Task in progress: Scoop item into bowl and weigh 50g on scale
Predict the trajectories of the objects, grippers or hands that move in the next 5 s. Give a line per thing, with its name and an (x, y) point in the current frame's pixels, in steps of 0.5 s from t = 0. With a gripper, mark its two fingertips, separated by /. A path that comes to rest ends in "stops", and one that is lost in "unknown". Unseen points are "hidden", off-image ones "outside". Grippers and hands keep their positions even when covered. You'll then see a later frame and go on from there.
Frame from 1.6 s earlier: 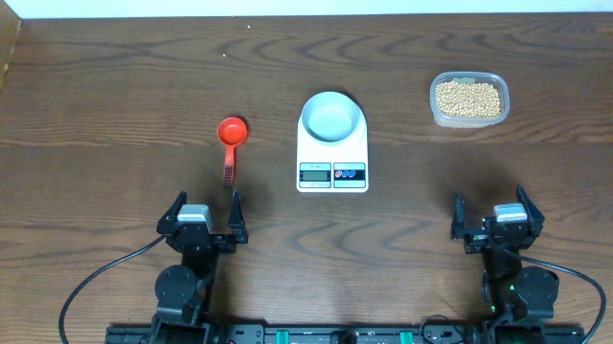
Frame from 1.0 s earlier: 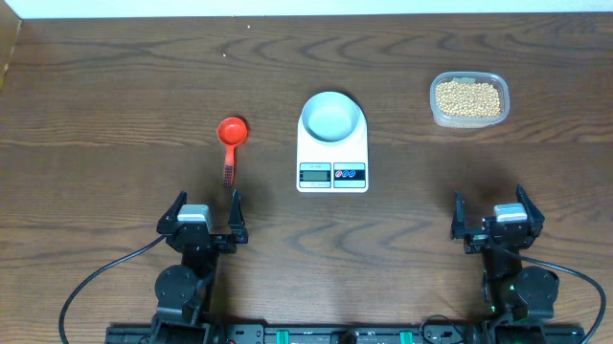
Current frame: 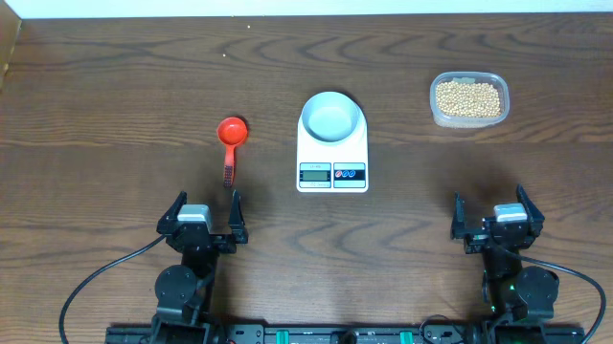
robot's left gripper: (187, 193)/(236, 194) (187, 193)/(236, 194) (187, 193)/(236, 194) (187, 193)/(236, 194) (187, 193)/(236, 194) (187, 193)/(236, 194) (187, 193)/(236, 194) (186, 173)/(238, 176) (194, 132)/(246, 138) (201, 120)/(252, 127) (207, 123)/(253, 125)
robot's right gripper: (458, 194)/(514, 188) (458, 194)/(514, 188) (458, 194)/(514, 188) (458, 194)/(514, 188) (458, 194)/(514, 188) (458, 194)/(514, 188) (457, 194)/(514, 188) (458, 191)/(514, 186) (466, 184)/(528, 175) (467, 149)/(528, 138) (432, 140)/(478, 129)

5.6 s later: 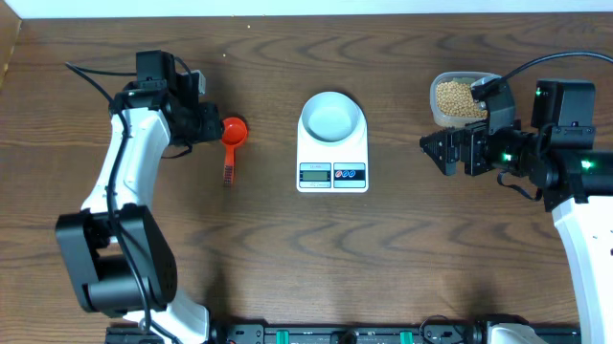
red measuring scoop: (231, 143) (231, 143) (231, 143) (227, 122) (219, 89) (256, 71) (294, 84) (308, 92) (312, 94) (315, 97) (357, 98)
robot's left gripper: (203, 129)/(223, 126) (215, 131)/(226, 129) (218, 128)/(224, 127) (222, 131)/(223, 131) (203, 86)/(204, 85) (244, 75)/(244, 74) (286, 96)/(286, 94) (301, 103)/(301, 101) (301, 105)/(302, 103) (298, 120)/(306, 89) (287, 119)/(307, 89)
robot's right gripper: (422, 142)/(463, 131) (423, 142)/(463, 132) (422, 143)/(463, 132) (422, 143)/(463, 132) (424, 114)/(460, 114) (371, 88)/(397, 83) (335, 98)/(354, 93) (323, 106)/(332, 104) (329, 106)/(329, 106) (330, 106)/(330, 106) (367, 103)/(367, 103)

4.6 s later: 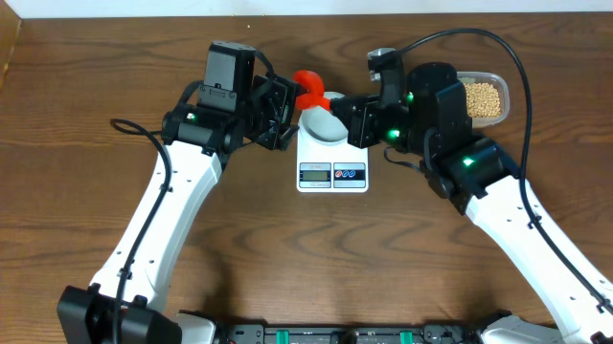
red measuring scoop: (320, 97) (367, 98) (391, 98) (408, 104) (424, 109) stops
robot's left gripper: (297, 123)/(306, 89) (284, 117)/(309, 92) (281, 120)/(307, 113) (336, 172)/(338, 172) (335, 177)/(337, 177) (333, 178)/(335, 178) (335, 176)/(336, 176) (334, 174)/(336, 174) (336, 174)/(338, 174) stops
robot's right gripper: (334, 105)/(334, 105) (377, 106)/(377, 106) (400, 105)/(400, 105) (434, 110)/(434, 110) (433, 113)/(433, 113) stops

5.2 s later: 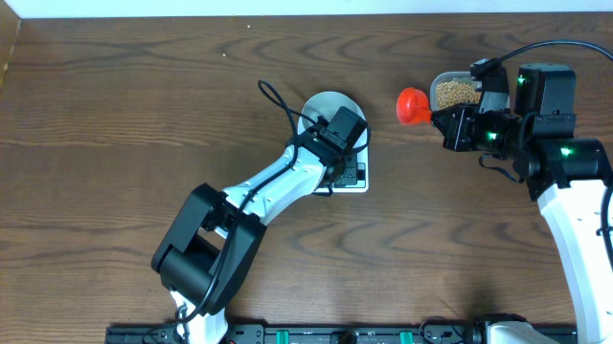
red measuring scoop: (425, 112) (425, 113) (425, 113) (425, 115) (428, 117) (429, 117) (429, 117) (431, 115) (435, 107) stops
robot's left gripper: (338, 172)/(340, 172) (339, 171)/(341, 171) (340, 172)/(341, 172) (340, 172)/(341, 172) (340, 173)/(341, 172) (339, 173)/(340, 173) (340, 173)/(341, 172) (340, 166)/(342, 166) (320, 176)/(322, 177) (300, 165)/(305, 167) (280, 159)/(326, 173)
robot's right gripper: (434, 117)/(434, 117) (434, 118)/(434, 118) (434, 118)/(434, 118) (434, 120)/(434, 120) (437, 120)/(437, 120) (438, 120)/(438, 120) (438, 121)/(438, 121) (440, 118)/(440, 118) (442, 110)/(442, 110) stops

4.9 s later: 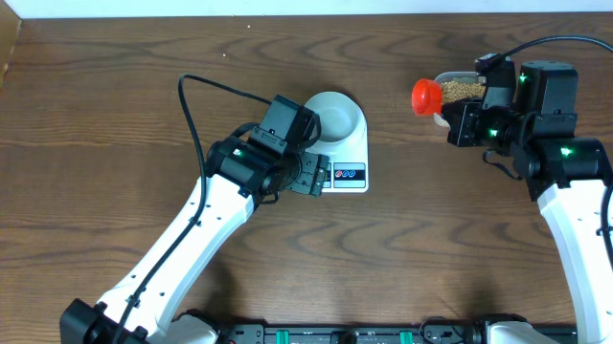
red measuring scoop: (438, 105) (438, 106) (438, 108) (438, 108) (438, 108) (438, 108) (438, 108) (438, 108) (438, 108) (445, 100) (477, 75)
robot's left gripper: (283, 160)/(324, 172) (284, 158)/(328, 178) (291, 156)/(333, 181) (285, 153)/(328, 176) (284, 150)/(328, 173) (276, 146)/(319, 168) (280, 149)/(323, 171) stops
robot's right gripper: (444, 110)/(444, 110) (444, 112)/(444, 112) (445, 113)/(445, 113) (445, 113)/(445, 113) (445, 113)/(445, 113) (445, 113)/(445, 113) (445, 113)/(445, 113) (445, 113)/(445, 113) (444, 113)/(444, 113) (451, 100)/(451, 100) (487, 77)/(487, 77)

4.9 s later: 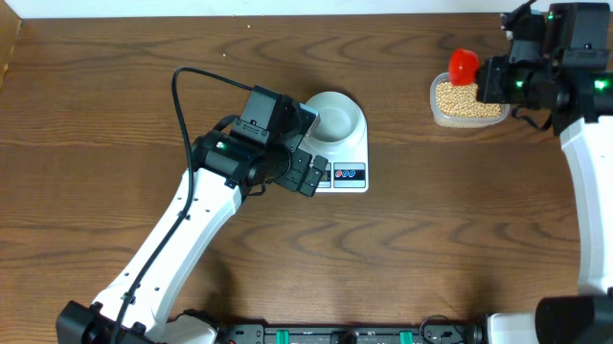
red measuring scoop: (473, 73) (491, 85) (496, 89) (489, 96) (485, 99) (485, 100) (485, 100) (482, 100) (479, 101) (483, 101) (484, 101)
robot's right gripper: (480, 76)/(480, 76) (497, 85)/(497, 85) (502, 88)/(502, 88) (492, 98)/(492, 98) (489, 105)/(489, 105) (490, 106)/(490, 106) (494, 104)/(494, 104) (482, 107)/(482, 107) (484, 109)/(484, 109) (491, 107)/(491, 107) (499, 109)/(499, 109)

